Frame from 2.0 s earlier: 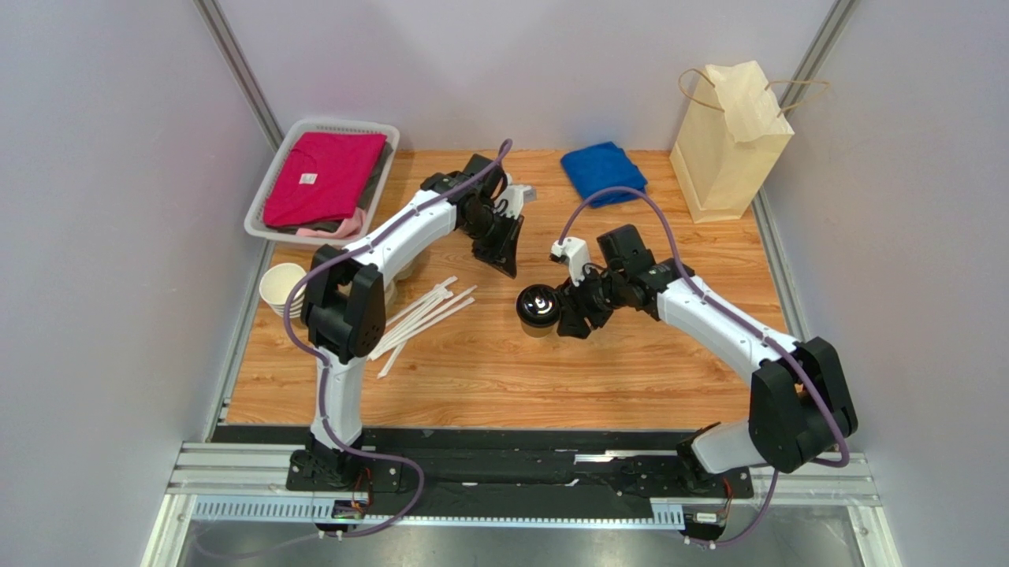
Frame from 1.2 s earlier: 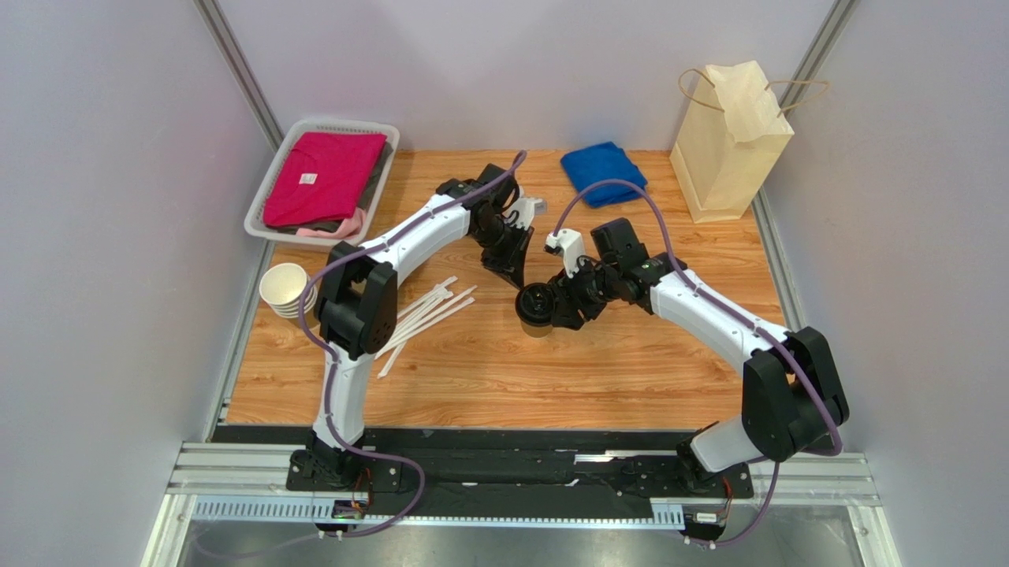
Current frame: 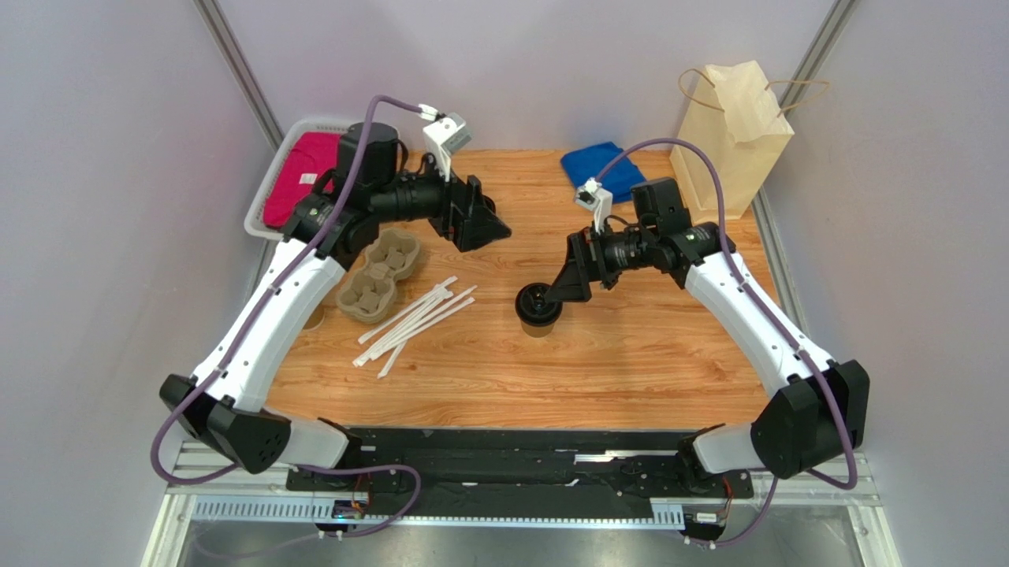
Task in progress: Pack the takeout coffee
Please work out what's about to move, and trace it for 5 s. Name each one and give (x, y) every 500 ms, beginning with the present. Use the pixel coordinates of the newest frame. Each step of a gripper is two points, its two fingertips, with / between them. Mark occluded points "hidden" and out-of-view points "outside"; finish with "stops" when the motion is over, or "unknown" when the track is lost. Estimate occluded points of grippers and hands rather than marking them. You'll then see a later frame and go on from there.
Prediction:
robot's left gripper: (487, 206)/(512, 232) (544, 286)/(547, 285) (546, 292)/(546, 292) (542, 300)/(542, 300) (539, 303)/(539, 303) (537, 304)/(537, 304) (535, 306)/(535, 306) (533, 310)/(533, 310) (538, 309)/(538, 309) (526, 290)/(526, 290) (516, 266)/(516, 266)
robot's right gripper: (547, 296)/(567, 281) (540, 288)/(550, 294) (542, 294)/(543, 295) (542, 303)/(543, 303) (545, 303)/(545, 303) (544, 301)/(544, 301) (544, 302)/(544, 302) (544, 303)/(544, 303) (540, 303)/(540, 304) (539, 293)/(542, 296) (554, 316)/(558, 318)

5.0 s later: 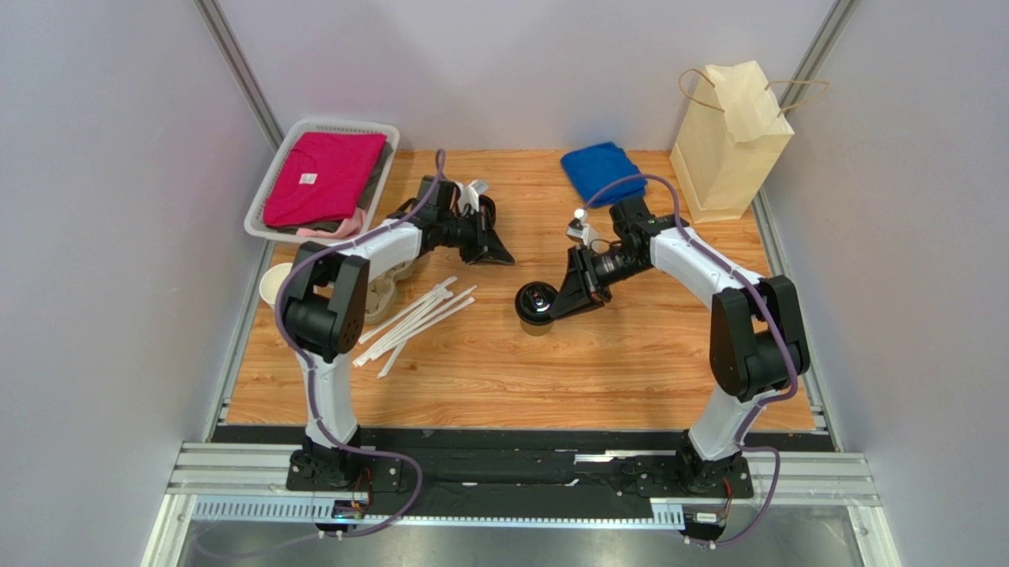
coffee cup with black lid: (536, 307) (538, 307) (544, 309) (552, 309) (562, 309) (566, 309) (565, 312) (563, 329) stops
robot's left gripper: (515, 262)/(515, 262) (523, 304)/(523, 304) (523, 321)/(523, 321) (533, 324)/(533, 324) (554, 339)/(554, 339) (509, 325)/(509, 325) (507, 323)/(507, 323) (508, 322)/(508, 322) (547, 300)/(547, 300) (568, 313)/(568, 313) (565, 322)/(565, 322)
robot's right gripper: (552, 312)/(556, 314) (562, 326)/(566, 328) (567, 305)/(571, 307) (587, 322)/(591, 325) (606, 318)/(610, 321) (589, 274)/(593, 276) (546, 294)/(549, 296) (534, 313)/(537, 315) (596, 258)/(599, 261) (584, 306)/(586, 308) (577, 311)/(579, 313)

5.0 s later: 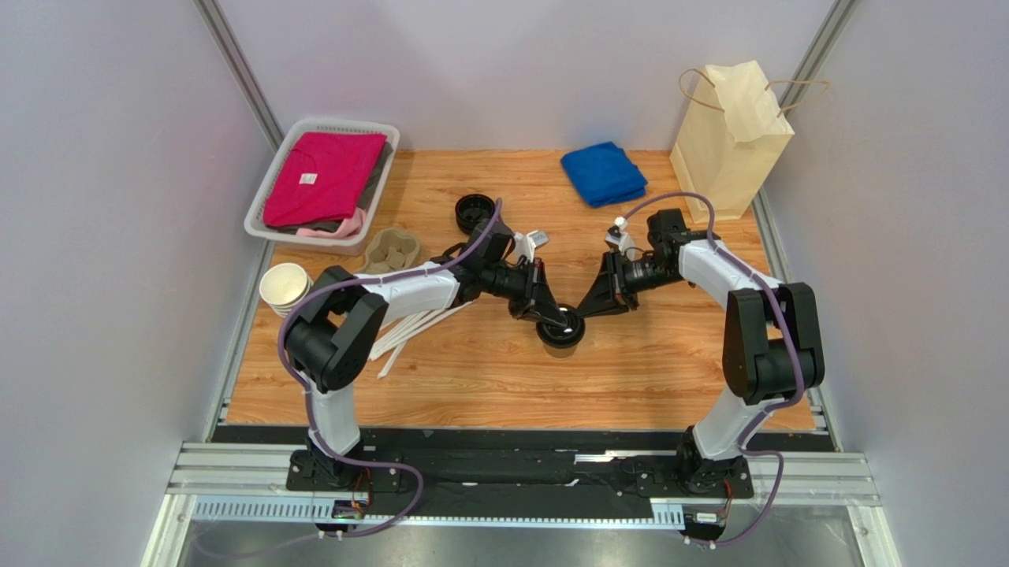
robot's right gripper: (577, 311)/(579, 313) (576, 309)/(579, 311) (568, 323)/(569, 325) (569, 325)/(570, 326) (568, 326)/(569, 327) (567, 325)/(568, 326) (562, 326)/(564, 328) (561, 313)/(562, 315) (559, 326)/(561, 328) (559, 327)/(560, 328) (569, 321)/(572, 322)

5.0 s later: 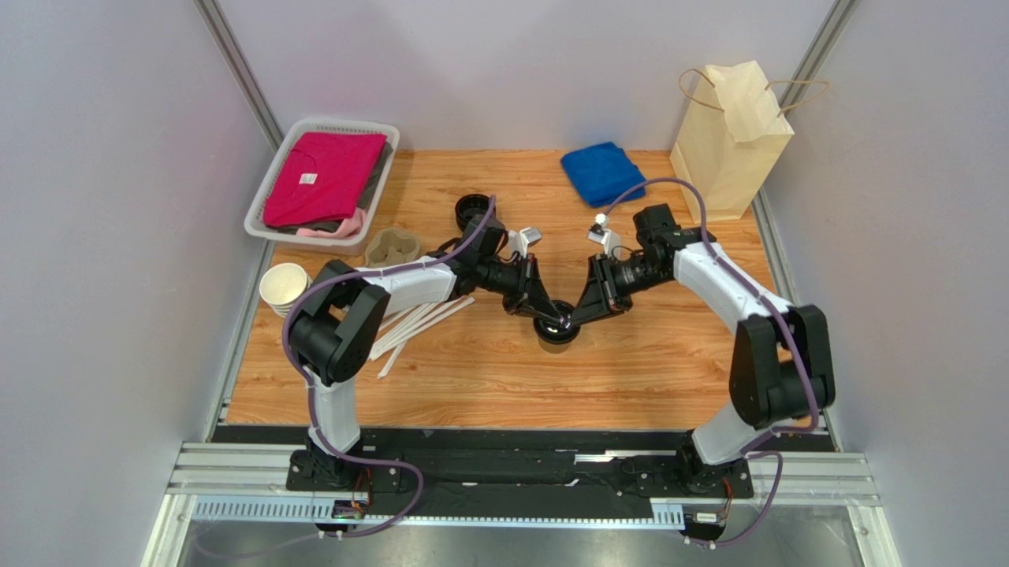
coffee cup with black lid: (555, 326) (555, 326) (552, 324) (549, 321) (548, 320) (549, 318) (549, 314) (550, 312) (550, 312) (518, 285) (487, 260)
robot's left gripper: (558, 318)/(558, 318) (559, 318)/(559, 318) (560, 319)/(560, 319) (557, 316)/(557, 316) (559, 313)/(559, 313) (558, 313)/(558, 313) (566, 299)/(566, 299) (545, 273)/(554, 269) (450, 239)/(467, 230) (420, 239)/(437, 231) (376, 251)/(399, 242)
robot's right gripper: (572, 321)/(575, 321) (576, 333)/(581, 331) (572, 332)/(578, 330) (565, 331)/(570, 330) (571, 322)/(576, 321) (570, 322)/(574, 322) (563, 321)/(583, 317) (565, 325)/(590, 317) (548, 342)/(574, 329) (510, 311)/(534, 297) (481, 282)/(506, 270)

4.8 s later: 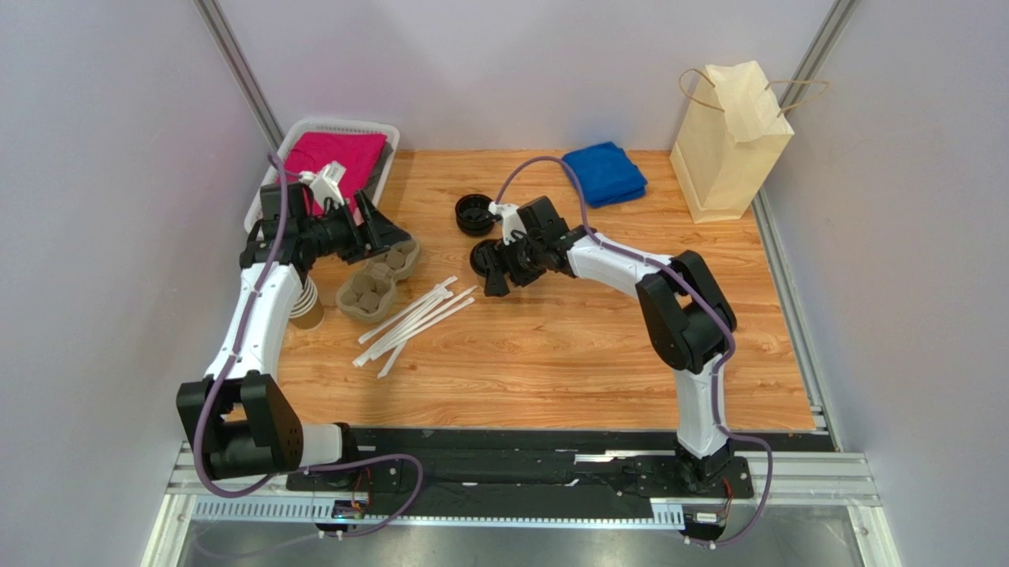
robot's left gripper: (389, 247)/(409, 237) (350, 238)/(379, 236) (367, 230)/(395, 237) (388, 268)/(398, 274) (398, 265)/(405, 271) (398, 268)/(401, 271) (397, 266)/(397, 266) (390, 243)/(390, 243) (397, 261)/(405, 268) stops
robot's right gripper: (488, 291)/(512, 278) (478, 275)/(503, 261) (563, 197)/(595, 182) (596, 270)/(629, 261) stops

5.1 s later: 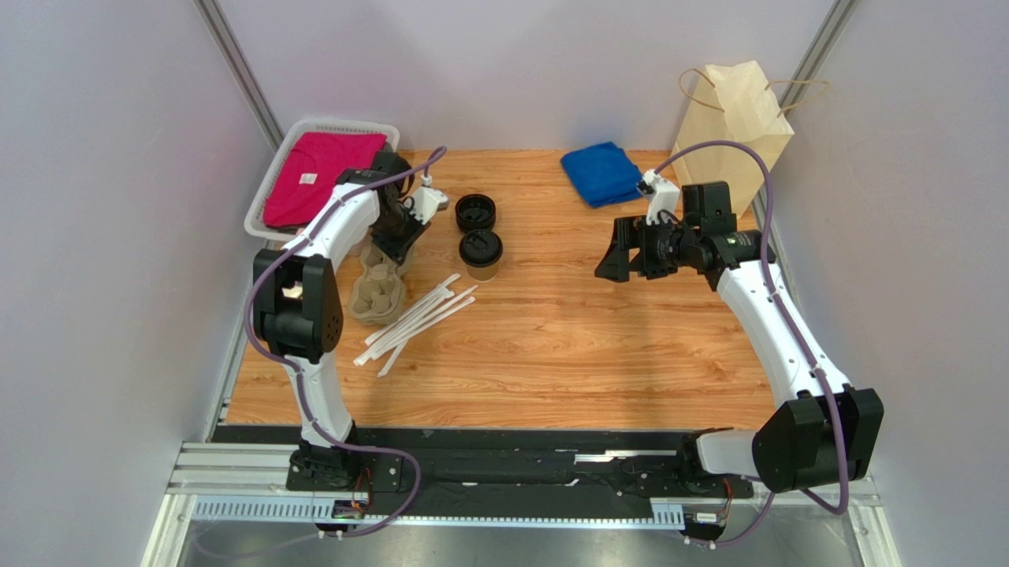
cardboard cup carrier: (382, 274) (369, 268) (367, 259) (373, 265) (383, 272) stops
paper bag with handles: (730, 143) (730, 143) (730, 143) (730, 143) (730, 143) (730, 143) (730, 143) (730, 143) (727, 143) (709, 177) (652, 251)
robot's left gripper: (402, 264)/(402, 264) (389, 249)/(389, 249) (390, 233)/(390, 233) (396, 249)/(396, 249) (401, 256)/(415, 276) (402, 211)/(431, 243) (405, 222)/(435, 252) (404, 223)/(435, 253) (400, 222)/(431, 252) stops
robot's right gripper: (598, 272)/(629, 267) (597, 272)/(628, 267) (596, 272)/(627, 268) (596, 273)/(627, 268) (596, 273)/(628, 269) (651, 200)/(693, 185) (747, 139)/(794, 131) (731, 132)/(764, 123) (729, 137)/(732, 136) (728, 140)/(728, 140) (640, 239)/(640, 239)

